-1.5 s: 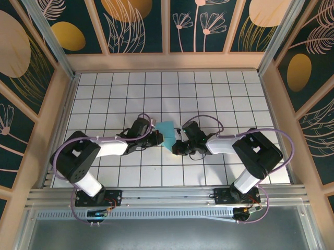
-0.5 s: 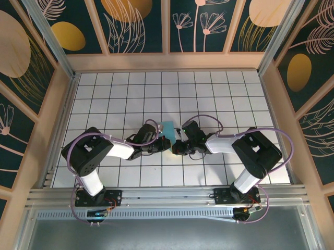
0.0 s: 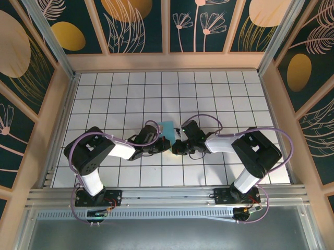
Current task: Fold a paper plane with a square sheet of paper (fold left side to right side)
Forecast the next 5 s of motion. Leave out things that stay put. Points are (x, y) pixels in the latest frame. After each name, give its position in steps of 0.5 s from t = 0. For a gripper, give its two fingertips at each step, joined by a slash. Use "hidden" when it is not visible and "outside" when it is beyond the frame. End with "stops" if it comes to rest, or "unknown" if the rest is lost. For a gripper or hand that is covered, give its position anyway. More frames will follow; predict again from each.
robot's left gripper: (170, 145)/(170, 145) (159, 138)/(159, 138) (149, 133)/(149, 133) (166, 143)/(166, 143) (166, 142)/(166, 142) (165, 142)/(165, 142) (165, 142)/(165, 142) (165, 142)/(165, 142) (165, 142)/(165, 142) (165, 142)/(165, 142) (165, 134)/(168, 133)
robot's right gripper: (173, 152)/(173, 152) (173, 152)/(173, 152) (173, 152)/(173, 152) (173, 152)/(173, 152) (173, 152)/(173, 152) (172, 151)/(172, 151) (168, 148)/(168, 148) (169, 149)/(169, 149) (173, 153)/(173, 153) (179, 156)/(179, 156) (179, 140)/(187, 140)

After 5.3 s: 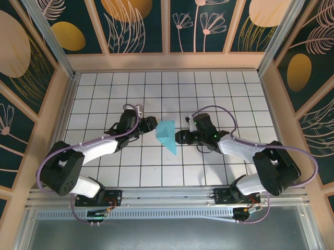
robot's left gripper: (151, 123)/(156, 121) (143, 128)/(151, 124) (148, 132)/(156, 128) (157, 130)/(163, 126) (162, 126)/(162, 126) (159, 126)/(159, 126) (159, 125)/(159, 125) (159, 126)/(159, 126) (159, 126)/(159, 126) (158, 127)/(160, 126) (138, 122)/(144, 117)
robot's right gripper: (176, 137)/(184, 137) (170, 139)/(175, 139) (173, 136)/(173, 136) (174, 136)/(174, 136) (177, 136)/(177, 136) (181, 129)/(189, 128) (168, 145)/(177, 141) (167, 147)/(175, 143) (170, 147)/(175, 144) (172, 147)/(173, 146) (172, 148)/(172, 148)

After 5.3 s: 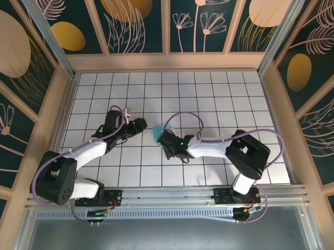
robot's left gripper: (140, 127)/(146, 123) (146, 135)/(151, 132) (155, 141)/(160, 138) (159, 139)/(165, 137) stops
robot's right gripper: (172, 148)/(172, 148) (172, 151)/(172, 151) (172, 151)/(172, 151) (171, 152)/(171, 152) (170, 152)/(171, 152) (169, 152)/(171, 152) (169, 141)/(174, 141) (167, 140)/(171, 141) (169, 142)/(170, 142) stops

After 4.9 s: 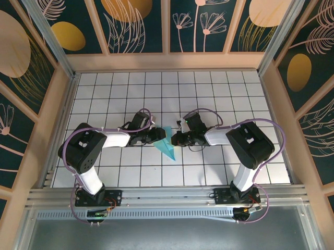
robot's left gripper: (160, 138)/(165, 136) (160, 137)/(166, 135) (163, 130)/(164, 130) (166, 136)/(166, 136) stops
robot's right gripper: (171, 143)/(171, 143) (171, 143)/(171, 143) (171, 143)/(171, 143) (171, 143)/(171, 143) (171, 143)/(171, 143) (171, 143)/(171, 143) (171, 135)/(173, 136) (172, 145)/(172, 145) (169, 153)/(169, 153) (169, 157)/(169, 157) (171, 149)/(171, 149)

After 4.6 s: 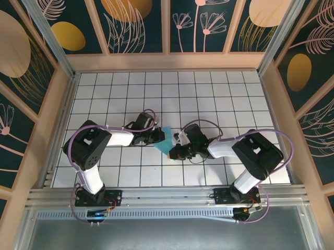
robot's right gripper: (168, 157)/(168, 157) (172, 148)/(173, 148) (173, 154)/(174, 154) (173, 154)/(173, 154) (172, 155)/(173, 155) (172, 157)/(172, 157) (171, 159)/(172, 159) (172, 157)/(175, 157) (168, 153)/(168, 153) (168, 155)/(168, 155) (169, 159)/(169, 159)

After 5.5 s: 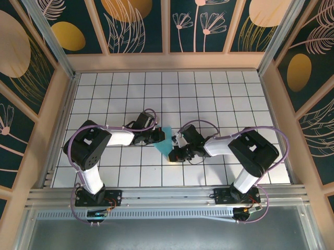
robot's left gripper: (163, 138)/(163, 138) (163, 138)/(163, 138) (163, 138)/(163, 138) (163, 138)/(163, 138) (163, 138)/(163, 138) (162, 134)/(162, 134) (166, 141)/(166, 141) (166, 141)/(166, 141) (166, 140)/(166, 140) (161, 132)/(161, 132) (158, 125)/(158, 125)
robot's right gripper: (169, 161)/(169, 161) (171, 165)/(171, 165) (167, 152)/(167, 152) stops

